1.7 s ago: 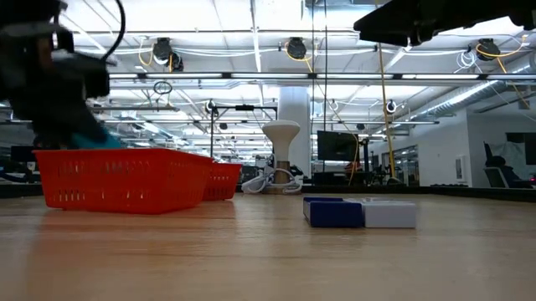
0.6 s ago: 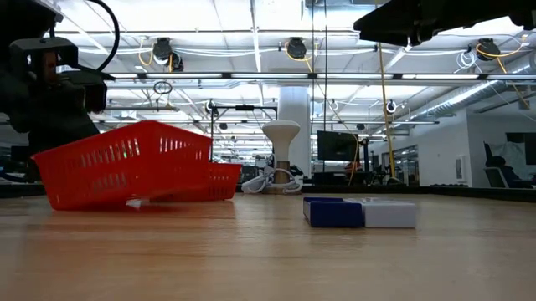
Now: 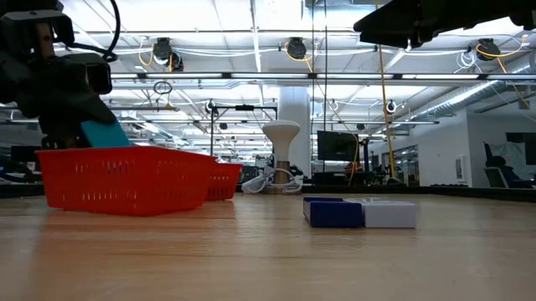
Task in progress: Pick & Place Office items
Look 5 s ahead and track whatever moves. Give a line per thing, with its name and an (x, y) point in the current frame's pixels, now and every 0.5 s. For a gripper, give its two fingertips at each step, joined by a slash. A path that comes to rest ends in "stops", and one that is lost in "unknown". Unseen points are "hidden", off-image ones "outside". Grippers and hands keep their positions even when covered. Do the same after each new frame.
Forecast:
teal box: (108, 142) (117, 123) hidden hidden hidden hidden hidden hidden hidden hidden hidden
white box: (382, 212) (382, 212) (382, 212) (382, 212) (382, 212) (382, 212) (366, 179) (344, 126) (322, 73) (287, 61) (257, 53)
dark blue box: (332, 212) (332, 212) (332, 212) (332, 212) (332, 212) (332, 212) (327, 212) (317, 212) (307, 212) stops
robot's left gripper: (115, 133)/(113, 119) (123, 111)/(120, 97) (120, 135)/(118, 119) (135, 117)/(130, 89) (152, 68)/(141, 38) (154, 71)/(145, 42) (156, 71)/(146, 44) (157, 71)/(146, 44) (159, 69)/(150, 41) (167, 77)/(160, 38) (230, 78)/(231, 24)
robot's right gripper: (355, 28)/(361, 38) (355, 28)/(361, 38) (355, 28)/(361, 38) outside/(356, 30) (373, 96)/(352, 115) (381, 186)/(354, 184) (385, 209)/(365, 201) (370, 200)/(357, 190) (325, 68)/(325, 70) (281, 54)/(290, 50) (260, 57)/(270, 49)

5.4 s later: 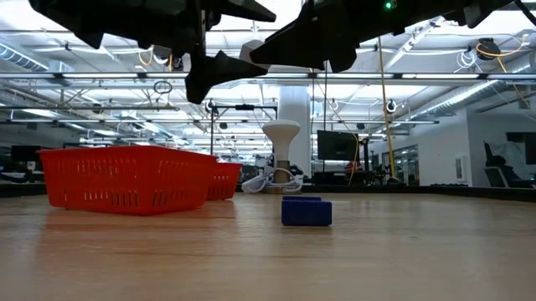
white box: (258, 55) (253, 55) (211, 55) (120, 95) (116, 123) (111, 124) (107, 150) (107, 161) (107, 173) hidden hidden
robot's left gripper: (267, 67)/(273, 17) (272, 60)/(275, 41) (229, 41)/(227, 34) (134, 100)/(128, 97) (134, 129)/(128, 128) (128, 131)/(122, 129) (129, 163)/(122, 163) (128, 163)/(119, 163) (130, 162)/(120, 162) (146, 121)/(137, 117) (178, 89)/(177, 73)
robot's right gripper: (260, 59)/(271, 50) (260, 60)/(271, 52) (277, 17)/(290, 30) (291, 26)/(303, 40) (291, 25)/(302, 40) (291, 25)/(302, 40) (291, 25)/(302, 39) (291, 27)/(303, 41) (292, 27)/(303, 41) (287, 27)/(294, 51) (286, 129)/(293, 138)

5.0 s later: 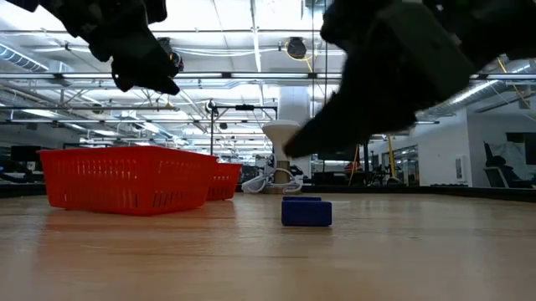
dark blue box: (306, 212) (294, 212) (289, 207) (289, 204) (287, 204) (284, 187) (281, 150) (279, 114) (266, 59) (263, 50) (262, 51)
robot's left gripper: (179, 90)/(177, 73) (189, 88)/(186, 59) (189, 87)/(186, 62) (189, 87)/(185, 63) (189, 87)/(185, 63) (189, 86)/(185, 64) (189, 86)/(185, 64) (191, 85)/(187, 61) (233, 65)/(240, 25) (250, 66)/(259, 29) (254, 54)/(256, 41)
robot's right gripper: (288, 140)/(294, 147) (296, 197)/(301, 191) (265, 155)/(281, 149) (299, 169)/(289, 160) (308, 189)/(291, 184) (295, 209)/(281, 200) (293, 209)/(285, 205) (296, 146)/(293, 144) (275, 64)/(279, 59) (275, 58)/(278, 53) (275, 60)/(278, 55)

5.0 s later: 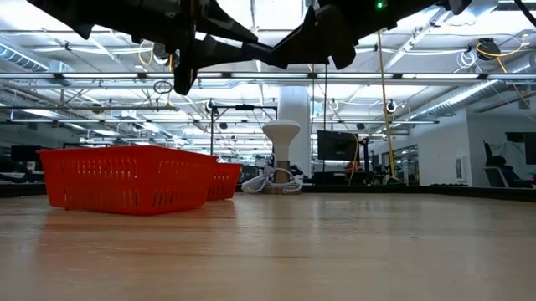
dark blue box: (263, 52) (247, 43) (194, 18) (176, 42) (175, 42) (174, 42) (173, 42) (173, 44) (162, 42) (142, 112) hidden
robot's left gripper: (253, 54)/(257, 41) (238, 42)/(239, 35) (185, 17)/(185, 10) (167, 40)/(166, 33) (166, 40)/(165, 32) (165, 38)/(163, 29) (163, 42)/(161, 34) (163, 42)/(161, 33) (152, 43)/(149, 33) (121, 104)/(119, 94) (135, 141)/(134, 131)
robot's right gripper: (275, 59)/(279, 55) (273, 39)/(283, 43) (333, 24)/(349, 22) (374, 58)/(376, 77) (388, 83)/(389, 101) (394, 86)/(386, 101) (403, 80)/(393, 95) (414, 90)/(404, 102) (417, 84)/(406, 97) stops

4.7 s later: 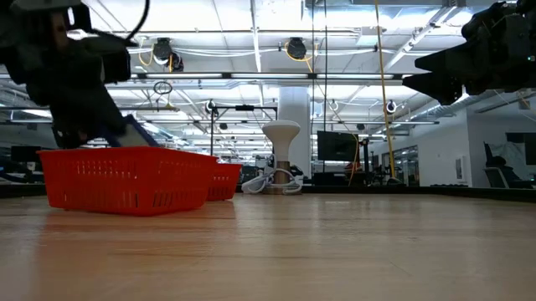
robot's left gripper: (126, 133)/(125, 124) (143, 142)/(142, 130) (138, 118)/(127, 66) (131, 1)/outside (130, 22)/outside (135, 56)/(113, 26) (136, 77)/(114, 56) (136, 77)/(113, 62) stops

